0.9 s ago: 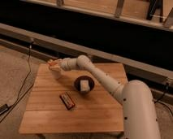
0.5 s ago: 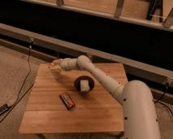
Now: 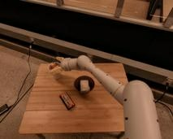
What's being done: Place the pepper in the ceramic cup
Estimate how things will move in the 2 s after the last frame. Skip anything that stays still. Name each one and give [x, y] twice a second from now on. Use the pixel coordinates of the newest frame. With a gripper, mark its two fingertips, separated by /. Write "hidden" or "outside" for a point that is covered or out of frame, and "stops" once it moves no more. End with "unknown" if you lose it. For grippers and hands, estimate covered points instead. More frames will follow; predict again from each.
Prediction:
robot's right gripper: [50, 73]/[56, 60] [49, 71]/[55, 58] [45, 73]/[51, 58] stops

